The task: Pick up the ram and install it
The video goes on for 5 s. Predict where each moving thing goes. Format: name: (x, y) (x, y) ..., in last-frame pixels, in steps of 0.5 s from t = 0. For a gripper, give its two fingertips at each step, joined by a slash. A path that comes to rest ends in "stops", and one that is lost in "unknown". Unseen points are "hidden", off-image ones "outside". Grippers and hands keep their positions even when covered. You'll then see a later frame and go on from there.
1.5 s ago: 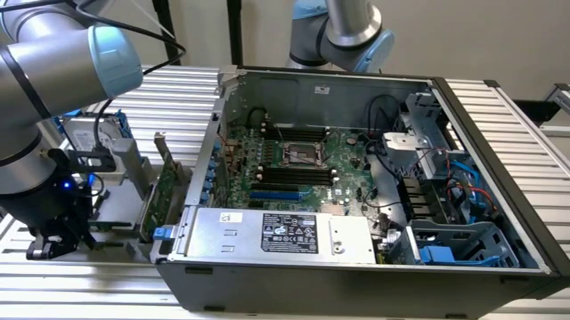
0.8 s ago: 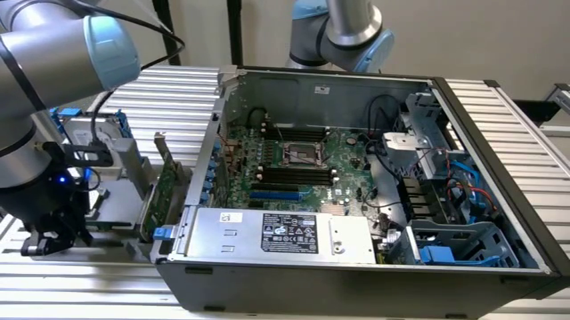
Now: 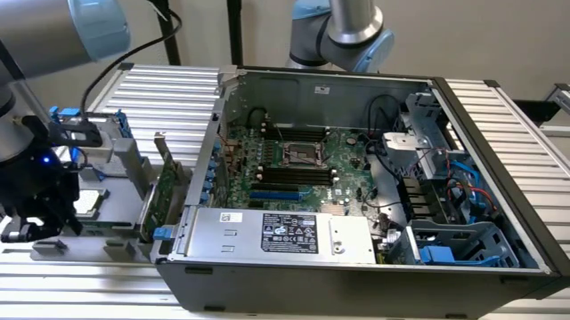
green RAM stick: (66, 228) (60, 220) (54, 212) (48, 204) (43, 196) (49, 185) (60, 174) (73, 163) (91, 156) (113, 152) (135, 148)
gripper: (70, 231)/(70, 231) (63, 222)/(63, 222) (56, 213)/(56, 213) (51, 202)/(51, 202) (52, 192)/(52, 192) (59, 180)/(59, 180) (69, 168)/(69, 168) (82, 155)/(82, 155) (100, 147)/(100, 147) (123, 143)/(123, 143) (145, 141)/(145, 141)

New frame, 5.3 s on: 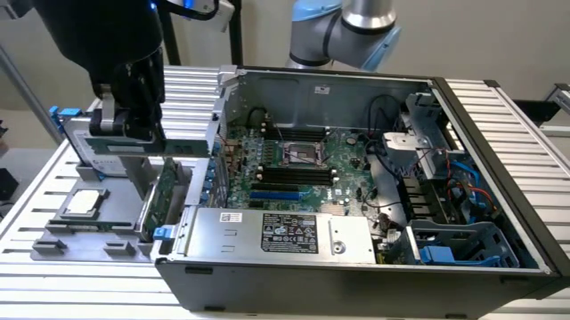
green RAM stick: (148, 148) (169, 146) (190, 145) (211, 144) (229, 143) (245, 140) (258, 137) (270, 134) (278, 130) (287, 127) (295, 123)
gripper: (158, 140)/(158, 140) (178, 139)/(178, 139) (199, 140)/(199, 140) (219, 140)/(219, 140) (237, 140)/(237, 140) (251, 138)/(251, 138) (263, 135)/(263, 135) (275, 132)/(275, 132) (286, 130)/(286, 130) (294, 127)/(294, 127) (300, 124)/(300, 124)

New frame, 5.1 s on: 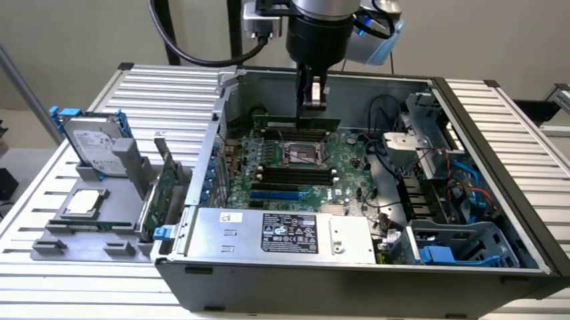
green RAM stick: (297, 123) (298, 122) (299, 121) (299, 121) (299, 121) (299, 123) (299, 126) (300, 129) (300, 133) stops
gripper: (301, 124)/(301, 124) (303, 122)/(303, 122) (303, 121)/(303, 121) (303, 121)/(303, 121) (303, 121)/(303, 121) (303, 123)/(303, 123) (303, 128)/(303, 128) (304, 132)/(304, 132) (304, 137)/(304, 137) stops

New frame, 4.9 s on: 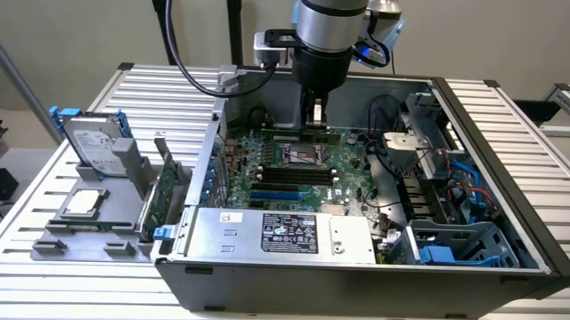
green RAM stick: (301, 137) (301, 137) (301, 138) (300, 140) (299, 144) (299, 147) (299, 151) (300, 155) (300, 159) (299, 163) (299, 166)
gripper: (304, 139)/(304, 139) (304, 139)/(304, 139) (304, 139)/(304, 139) (303, 142)/(303, 142) (302, 146)/(302, 146) (301, 150)/(301, 150) (302, 154)/(302, 154) (303, 158)/(303, 158) (303, 162)/(303, 162) (303, 165)/(303, 165) (302, 170)/(302, 170)

